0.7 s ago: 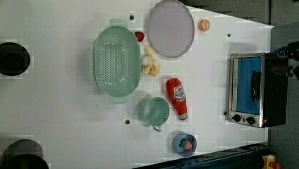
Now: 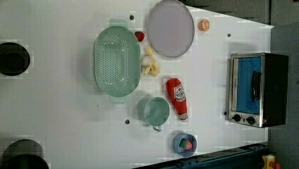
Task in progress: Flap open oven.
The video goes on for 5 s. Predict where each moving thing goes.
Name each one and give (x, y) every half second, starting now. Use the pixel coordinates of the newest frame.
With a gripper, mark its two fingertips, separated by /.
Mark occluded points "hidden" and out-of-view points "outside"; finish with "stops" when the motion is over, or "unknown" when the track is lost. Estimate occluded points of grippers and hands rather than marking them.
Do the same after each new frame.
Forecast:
blue oven door with black handle: (249, 86) (249, 86) (249, 86) (249, 86) (249, 86) (249, 86) (249, 86) (249, 86) (248, 86) (239, 86) (229, 85)
robot gripper: outside (281, 92)/(285, 96) (281, 93)/(284, 96) (278, 93)/(281, 95) (269, 91)/(272, 93) (259, 90)/(263, 91) (257, 89)/(261, 90) (255, 88)/(259, 89) (252, 88)/(255, 88) (237, 87)/(240, 88) (220, 87)/(223, 87)

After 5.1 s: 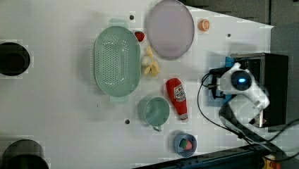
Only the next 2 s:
robot gripper: (216, 86)/(219, 87) (211, 88)/(215, 88) (213, 84)/(219, 86) (235, 77)/(237, 81) (250, 71)/(249, 78)

